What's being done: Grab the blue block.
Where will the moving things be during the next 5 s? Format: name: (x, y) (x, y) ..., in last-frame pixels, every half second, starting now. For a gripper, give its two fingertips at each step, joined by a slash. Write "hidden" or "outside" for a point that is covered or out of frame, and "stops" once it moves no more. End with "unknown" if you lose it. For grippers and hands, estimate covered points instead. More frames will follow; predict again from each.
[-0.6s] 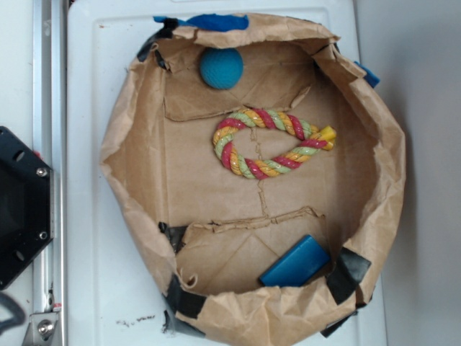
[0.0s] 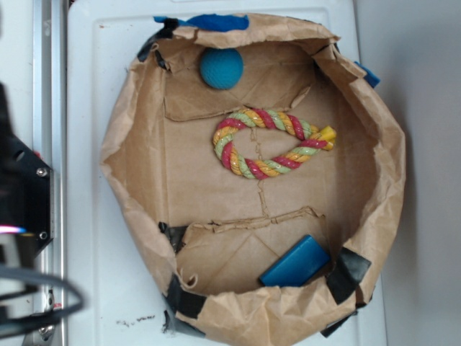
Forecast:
black robot gripper: outside outside (279, 236)/(232, 137) (315, 224)/(275, 125) (322, 222)/(280, 123) (312, 235)/(267, 135) (292, 259)/(243, 157) (284, 273)/(240, 174) (275, 281)/(230, 184) (266, 281)/(213, 186) (271, 290)/(210, 203)

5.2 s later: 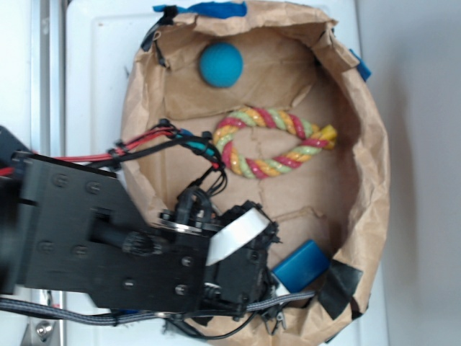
blue rectangular block: (297, 269) (297, 269) (297, 269) hidden hidden hidden hidden hidden (265, 249) (237, 215) hidden
black robot gripper: (274, 294)/(215, 210) (297, 290)/(243, 210) (314, 287)/(266, 212) (318, 289)/(279, 217) (309, 293)/(277, 216) (304, 295)/(278, 217) (311, 290)/(290, 241) (315, 292)/(296, 250) (289, 277)/(271, 236) (252, 236)/(234, 192) (268, 238)/(259, 189)

